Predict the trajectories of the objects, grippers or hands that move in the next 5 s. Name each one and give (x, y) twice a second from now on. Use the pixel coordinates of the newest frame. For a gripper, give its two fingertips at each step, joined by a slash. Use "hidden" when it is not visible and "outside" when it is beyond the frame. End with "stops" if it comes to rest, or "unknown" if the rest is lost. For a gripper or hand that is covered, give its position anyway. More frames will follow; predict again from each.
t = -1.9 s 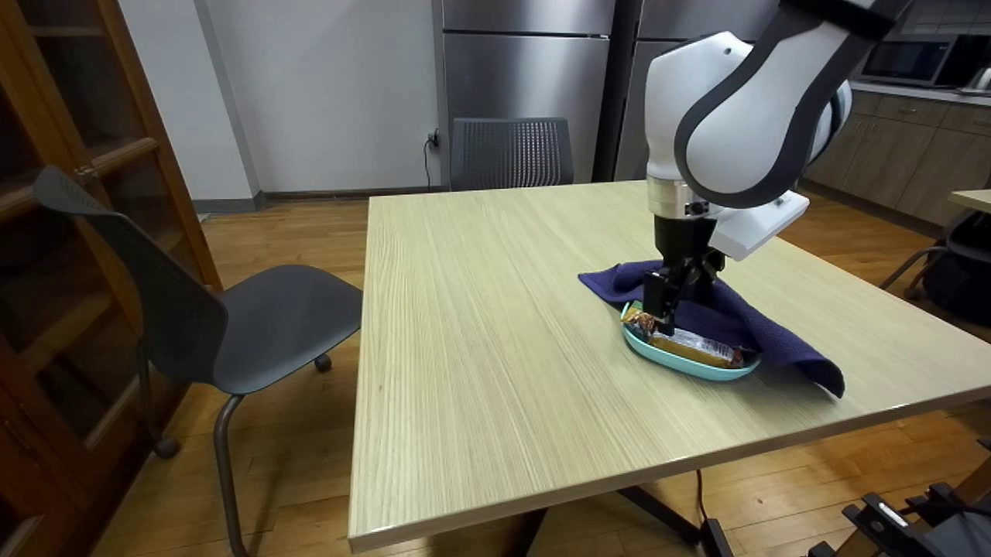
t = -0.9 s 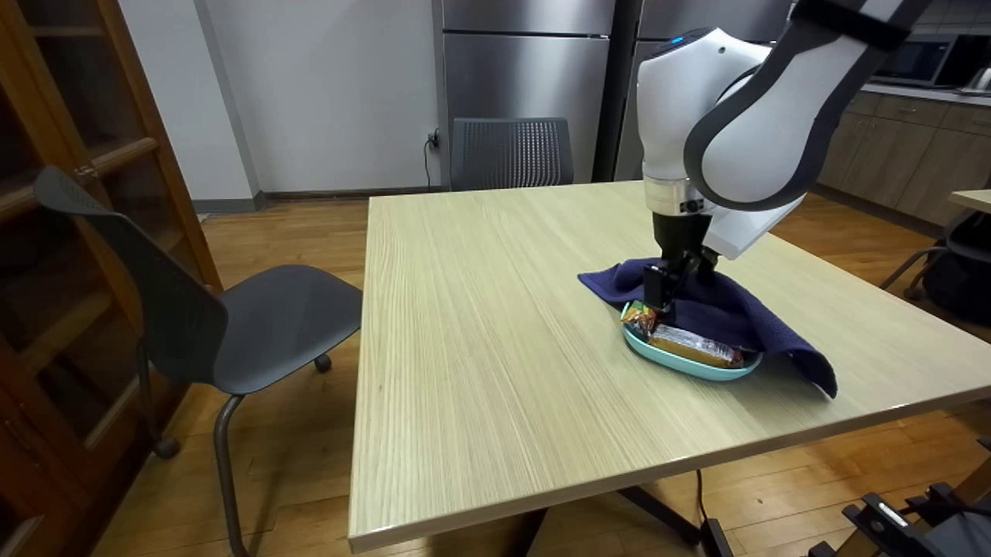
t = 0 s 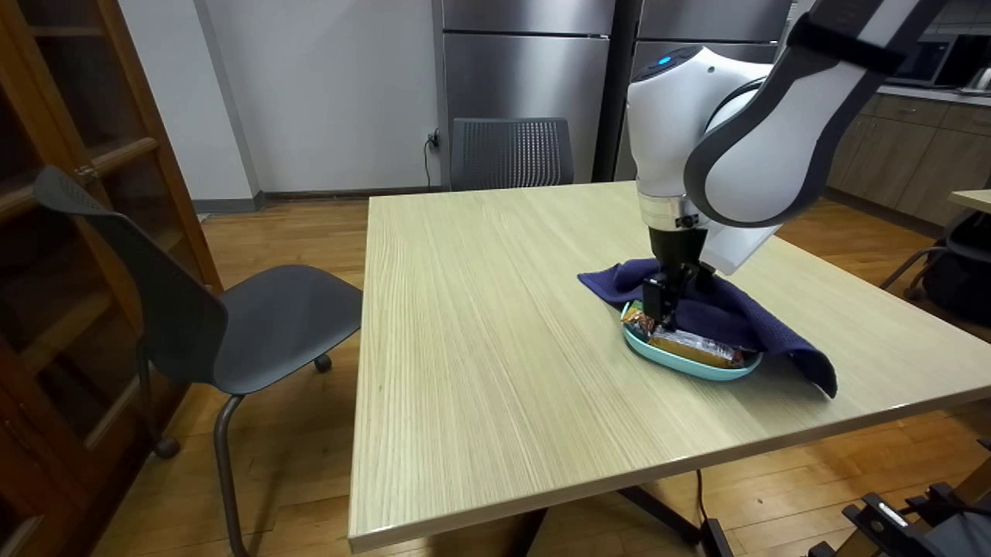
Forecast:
dark blue towel: (714, 314) (715, 314) (715, 314) (715, 315) (714, 318) (714, 323) (714, 328) (713, 332) (712, 333) stops
gripper: (701, 291)/(671, 327) (695, 299)/(674, 324) (689, 312)/(681, 321) (678, 316)/(677, 318) (668, 308)/(668, 309) (669, 305)/(668, 306) (666, 312)/(665, 314) (682, 323)/(681, 324) (680, 325)/(679, 326) (685, 345)/(685, 346) (688, 362)/(687, 363)

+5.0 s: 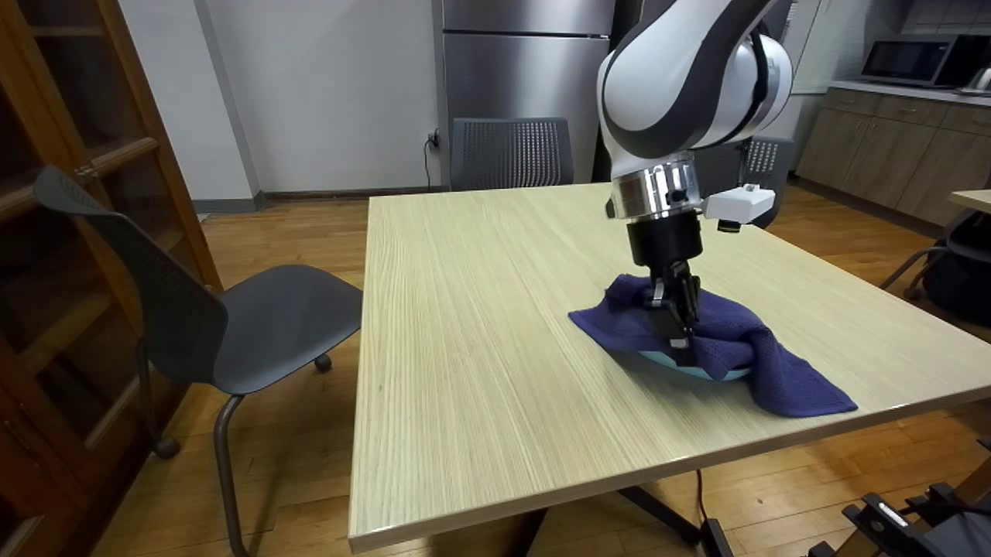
gripper: (688, 362)/(687, 363) (683, 371)/(682, 372) (670, 374)/(670, 375) (654, 373)/(653, 374) (648, 374)/(647, 375) (625, 339)/(611, 354) (637, 295)/(606, 312) (655, 266)/(619, 278) (671, 244)/(632, 252) (686, 222)/(643, 225) (697, 206)/(651, 204)

